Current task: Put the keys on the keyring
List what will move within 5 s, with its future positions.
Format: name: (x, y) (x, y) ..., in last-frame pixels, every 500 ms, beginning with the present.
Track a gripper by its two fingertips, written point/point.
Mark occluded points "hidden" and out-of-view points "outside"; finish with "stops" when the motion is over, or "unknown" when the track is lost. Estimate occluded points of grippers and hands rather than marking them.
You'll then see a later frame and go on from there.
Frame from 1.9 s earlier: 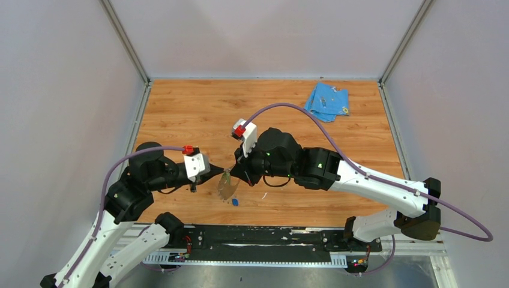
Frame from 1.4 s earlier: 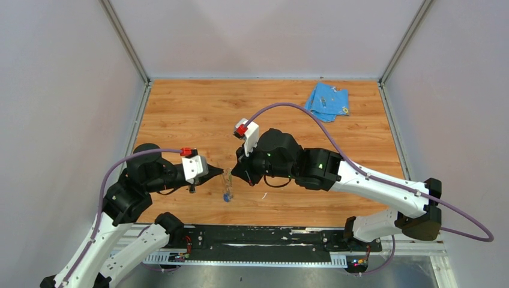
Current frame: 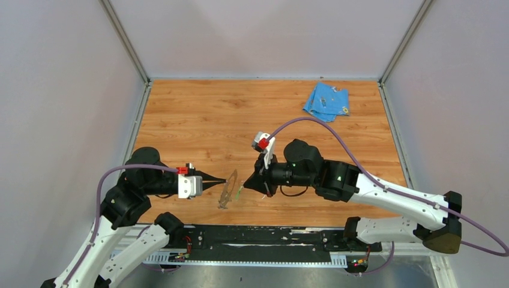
large metal keyring: (227, 189) (231, 196) (230, 202) (231, 211) (230, 213) (230, 212) (231, 208) (236, 198) (246, 182) stops
green-tagged key: (239, 192) (270, 195) stops
robot's left gripper: (227, 181)/(227, 181) (228, 182)/(228, 182) (228, 182)/(228, 182) (227, 179)/(227, 179) (205, 161)/(209, 174) (193, 141)/(206, 163) (186, 124)/(206, 138) (196, 121)/(196, 121) (200, 124)/(200, 124) (183, 122)/(183, 122) (189, 125)/(189, 125)
robot's right gripper: (244, 184)/(244, 184) (278, 194)/(278, 194) (261, 190)/(276, 173) (242, 182)/(251, 160) (228, 202)/(230, 193) (230, 185)/(235, 177) (239, 197)/(246, 182) (244, 177)/(248, 172) (250, 170)/(263, 157) (247, 153)/(264, 136) (248, 168)/(263, 151)

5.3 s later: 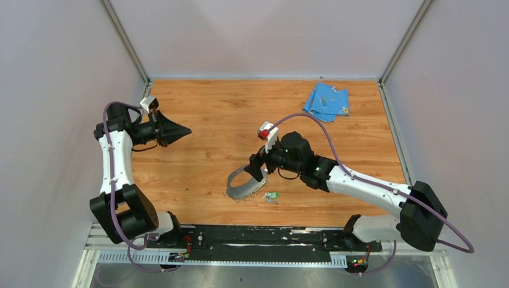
large metal keyring: (246, 182) (246, 182) hidden hidden (246, 182) (246, 182) (246, 182) (246, 180) (221, 179) (235, 178) (221, 185)
blue-tagged key: hidden hidden hidden hidden hidden hidden hidden hidden (191, 189) (263, 177) hidden
robot's left gripper: (190, 130)/(190, 130) (190, 131)/(190, 131) (189, 136)/(190, 123) (167, 140)/(182, 136) (149, 133)/(170, 132) (149, 134)/(170, 132) (149, 133)/(170, 132) (151, 131)/(171, 131) (181, 111)/(198, 129) (208, 159)/(210, 181) (219, 160)/(219, 177)
robot's right gripper: (244, 168)/(258, 151) (233, 176)/(245, 157) (235, 195)/(240, 173) (231, 198)/(230, 177) (226, 194)/(222, 180) (227, 195)/(224, 185) (226, 192)/(224, 186) (225, 190)/(225, 190) (220, 168)/(220, 168) (226, 163)/(226, 163) (227, 171)/(227, 171)

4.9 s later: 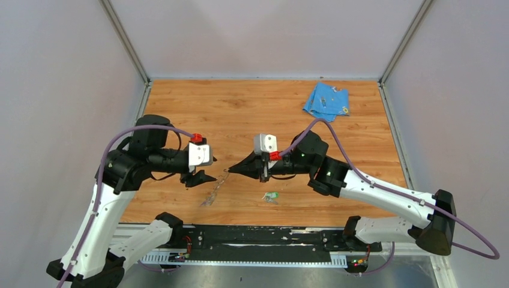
large metal keyring: (216, 189) (238, 171) (233, 183) (229, 196) (230, 189) (225, 188) (221, 187) (224, 187) (226, 186) (226, 183) (226, 181)
blue-tagged key: hidden hidden hidden (232, 239) (242, 195) hidden hidden hidden hidden hidden hidden
robot's left gripper: (217, 161)/(217, 179) (219, 165)/(219, 178) (222, 171)/(222, 176) (224, 176)/(224, 178) (224, 177)/(224, 177) (221, 180)/(221, 180) (217, 184)/(217, 184) (219, 182)/(219, 182) (225, 168)/(225, 168) (223, 157)/(223, 157) (220, 168)/(220, 168)
robot's right gripper: (228, 170)/(228, 170) (226, 175)/(226, 175) (223, 176)/(223, 176) (220, 175)/(220, 175) (219, 175)/(219, 175) (231, 184)/(231, 160) (240, 182)/(239, 169) (238, 178)/(240, 158) (271, 192)/(281, 179) (276, 203)/(285, 195) (265, 198)/(274, 193)

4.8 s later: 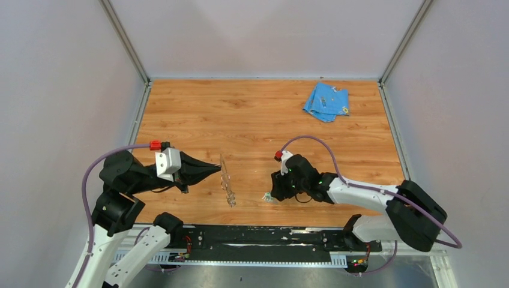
robot's right gripper: (271, 194)/(279, 190) (266, 201)/(272, 197) (265, 201)/(270, 198) (262, 197)/(266, 194) (263, 189)/(273, 177) (264, 200)/(269, 190) (262, 200)/(266, 191) (263, 193)/(263, 193) (260, 191)/(260, 191) (246, 183)/(246, 183) (259, 185)/(259, 185)

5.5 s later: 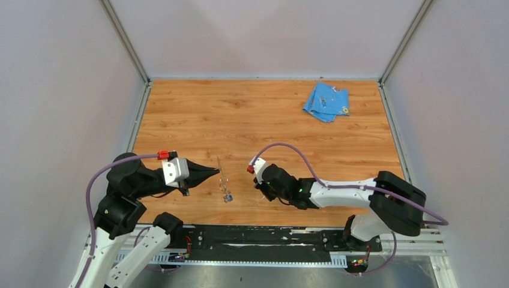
green-tagged key: hidden (269, 196) (269, 196) hidden hidden hidden (269, 196) (265, 193) (257, 187) (249, 182) (240, 182)
robot's right gripper: (260, 187)/(261, 187) (258, 188)/(261, 184) (262, 192)/(268, 186) (263, 199)/(269, 194) (262, 196)/(268, 191) (263, 194)/(268, 190) (261, 192)/(265, 190) (263, 191)/(264, 191) (263, 182)/(263, 182) (248, 177)/(248, 177) (231, 172)/(231, 172)

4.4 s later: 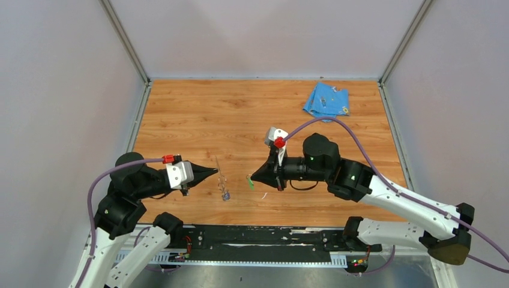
green-tagged key: (251, 182) (241, 182) (232, 182) (226, 181) (225, 179) stops
robot's right gripper: (251, 177)/(251, 177) (233, 173)/(233, 173) (224, 175)/(224, 175) (222, 173)/(222, 173) (222, 171)/(222, 171) (224, 171)/(224, 171) (225, 172)/(225, 172) (226, 174)/(227, 172) (236, 174)/(239, 160) (227, 168)/(229, 154) (224, 167)/(225, 154)

